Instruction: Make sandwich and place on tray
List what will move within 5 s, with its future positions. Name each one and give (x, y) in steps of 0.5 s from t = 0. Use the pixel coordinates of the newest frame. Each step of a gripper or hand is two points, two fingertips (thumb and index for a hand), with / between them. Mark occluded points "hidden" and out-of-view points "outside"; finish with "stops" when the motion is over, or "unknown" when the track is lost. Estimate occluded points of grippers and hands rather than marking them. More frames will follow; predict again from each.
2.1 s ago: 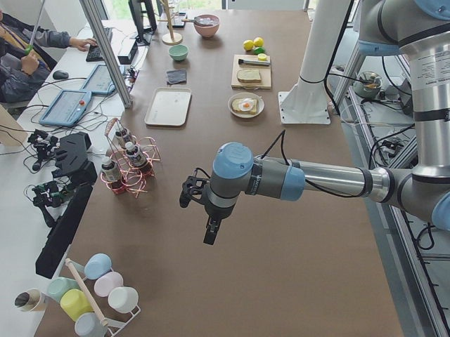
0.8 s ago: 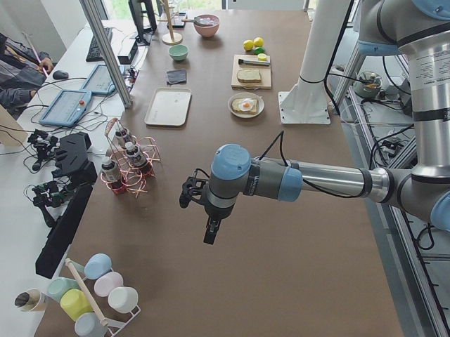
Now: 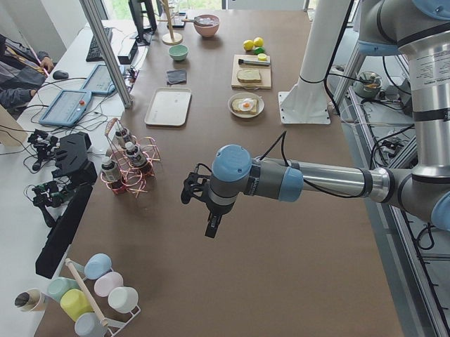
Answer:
robot's left gripper: (210, 233)/(218, 208) (214, 234)/(222, 209) (216, 238)/(224, 213) (220, 242)/(227, 216) (224, 244)/(230, 219) (224, 246)/(230, 220) (222, 246)/(229, 220) (220, 246)/(227, 220) stops
robot's right gripper: outside outside outside (235, 2)/outside (233, 13)/(231, 11) (237, 36)/(236, 35) (243, 58)/(243, 56) (247, 69)/(245, 66) (248, 73)/(247, 70) (247, 72)/(246, 71) (244, 70)/(244, 70)

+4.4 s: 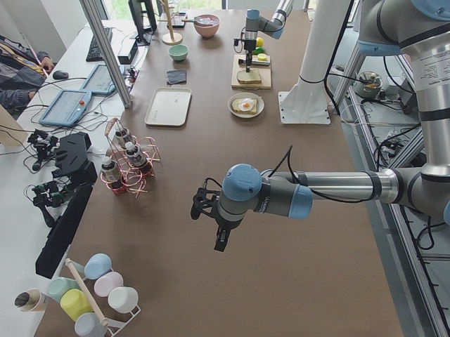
plain bread slice: (249, 77) (247, 79) (245, 82) (244, 89) (245, 99) (245, 101) (245, 101) hidden hidden (245, 101) (245, 101)
robot's left gripper: (219, 245)/(225, 219) (218, 244)/(225, 218) (217, 243)/(224, 218) (215, 242)/(222, 217) (213, 239)/(220, 214) (210, 219)/(215, 196) (212, 175)/(213, 155) (223, 149)/(224, 131) (235, 131)/(235, 116) (242, 123)/(242, 111) (247, 121)/(247, 115)
robot's right gripper: (247, 72)/(247, 71) (245, 70)/(245, 70) (243, 73)/(243, 73) (245, 82)/(245, 82) (245, 87)/(245, 87) (237, 80)/(240, 82) (223, 62)/(227, 63) (221, 36)/(224, 37) (226, 25)/(227, 25) stops

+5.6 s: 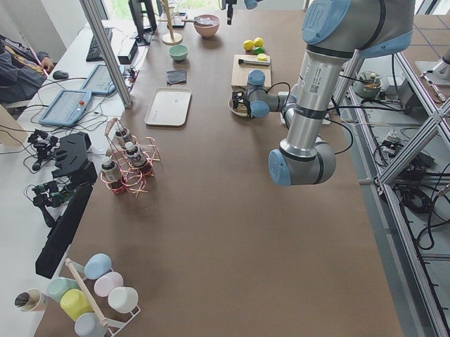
plain bread slice: (245, 100) (223, 96) (200, 92) (175, 94) (166, 96) stops
round white plate: (246, 105) (225, 100) (203, 96) (178, 98) (169, 100) (168, 103) stops
bread slice with fried egg: (245, 105) (223, 100) (201, 97) (177, 99) (168, 102) stops
robot's left gripper: (248, 118)/(248, 117) (239, 111)/(238, 111) (211, 107)/(211, 106) (187, 109)/(186, 108) (177, 112)/(177, 112) (178, 114)/(173, 103) (179, 126)/(175, 110) (180, 147)/(185, 130) (183, 177)/(192, 160) (186, 198)/(198, 179) (193, 221)/(204, 200)
robot's right gripper: (229, 24)/(230, 24) (229, 24)/(230, 24) (229, 24)/(229, 24) (228, 24)/(229, 24) (227, 24)/(228, 24) (226, 24)/(227, 24) (225, 21)/(226, 21) (223, 19)/(224, 18) (221, 14)/(221, 12) (222, 7)/(221, 1) outside

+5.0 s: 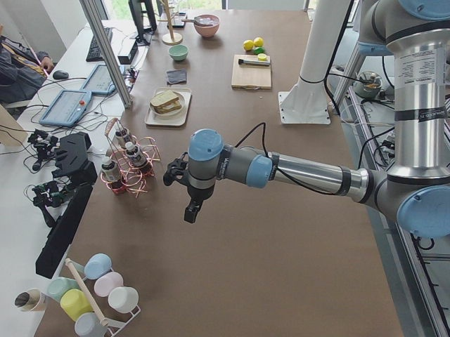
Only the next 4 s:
metal rod with green handle: (35, 56) (35, 56) (35, 56) (35, 56) (35, 56) (35, 55) (34, 54) (31, 51) (28, 47)
hand on the left: outside outside outside (35, 89)/(37, 91) (36, 88)/(38, 90) (37, 88)/(39, 90) (37, 86)/(39, 88) (34, 82)/(37, 85) (31, 77)/(35, 81)
hand on the right: (41, 67)/(47, 72) (41, 67)/(47, 72) (41, 67)/(47, 72) (41, 67)/(47, 72) (41, 67)/(47, 72) (41, 67)/(47, 72) (45, 65)/(51, 69) (59, 57)/(65, 58) (74, 50)/(80, 46)
robot's left gripper: (192, 221)/(204, 200) (201, 227)/(212, 203) (201, 223)/(211, 199) (206, 234)/(215, 209) (211, 233)/(221, 208) (213, 231)/(223, 207) (215, 229)/(224, 205) (214, 225)/(223, 202) (213, 223)/(223, 199)
robot's right gripper: outside outside outside outside outside outside stops

